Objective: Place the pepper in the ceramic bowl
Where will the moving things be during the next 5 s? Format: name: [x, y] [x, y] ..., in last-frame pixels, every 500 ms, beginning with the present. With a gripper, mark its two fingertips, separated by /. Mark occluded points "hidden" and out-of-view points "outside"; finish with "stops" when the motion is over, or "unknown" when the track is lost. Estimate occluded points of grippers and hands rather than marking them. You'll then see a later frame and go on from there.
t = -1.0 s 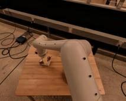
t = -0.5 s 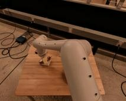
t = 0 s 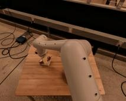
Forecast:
dark red pepper: [45, 61] [45, 61] [45, 61] [45, 61] [45, 61] [45, 61] [45, 61] [45, 61] [45, 61] [45, 61] [47, 65]
robot's right gripper: [45, 65]/[39, 57] [45, 65]/[39, 57] [45, 65]/[39, 57] [45, 65]/[39, 57] [47, 66]/[41, 57] [50, 66]/[44, 57] [50, 66]/[45, 58] [49, 63]/[47, 60] [49, 61]/[48, 61] [49, 61]/[48, 60] [52, 65]/[51, 64]

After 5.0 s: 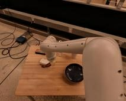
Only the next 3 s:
dark red pepper: [47, 65] [54, 69] [61, 71] [66, 71] [68, 71] [71, 73] [73, 74]
robot's right gripper: [52, 65]/[51, 64] [59, 69]/[59, 68] [66, 72]/[66, 71] [72, 72]/[72, 71] [74, 74]/[74, 71] [75, 79]/[76, 68] [75, 80]/[77, 67]

